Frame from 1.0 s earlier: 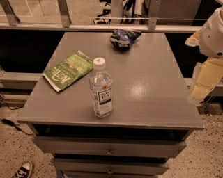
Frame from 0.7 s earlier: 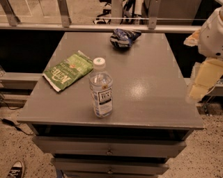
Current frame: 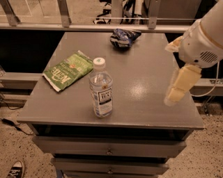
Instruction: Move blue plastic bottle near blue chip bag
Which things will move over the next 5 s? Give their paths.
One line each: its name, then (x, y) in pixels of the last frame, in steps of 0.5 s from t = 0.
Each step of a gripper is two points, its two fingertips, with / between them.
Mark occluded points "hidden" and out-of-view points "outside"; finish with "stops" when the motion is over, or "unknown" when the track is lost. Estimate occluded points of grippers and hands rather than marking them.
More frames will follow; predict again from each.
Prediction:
clear plastic tea bottle: (101, 89) (101, 89) (101, 89) (101, 89) (101, 89) (103, 81) (113, 67) (120, 57) (120, 59) (136, 49) (145, 38)
robot gripper with yellow fingers: (168, 104)/(166, 48) (143, 104)/(143, 54) (122, 104)/(124, 57) (111, 104)/(112, 61) (100, 102)/(102, 67) (101, 89)/(105, 68) (110, 75)/(117, 54) (117, 66)/(125, 45) (117, 68)/(125, 46) (133, 58)/(141, 38) (141, 46)/(149, 28)

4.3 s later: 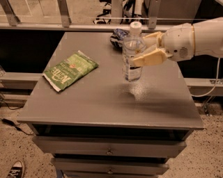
clear plastic tea bottle: (133, 53) (142, 42) (151, 31) (154, 22) (146, 23) (144, 25) (143, 28) (143, 29) stops
robot gripper with yellow fingers: (130, 62)/(138, 41) (138, 50)/(146, 32) (147, 38)/(155, 22) (149, 28)/(158, 14) (141, 27)/(149, 16) (140, 29)/(148, 19) (139, 30)/(147, 22) (138, 32)/(146, 24) (137, 33)/(145, 25) (137, 35)/(145, 25) (147, 35)/(157, 22)

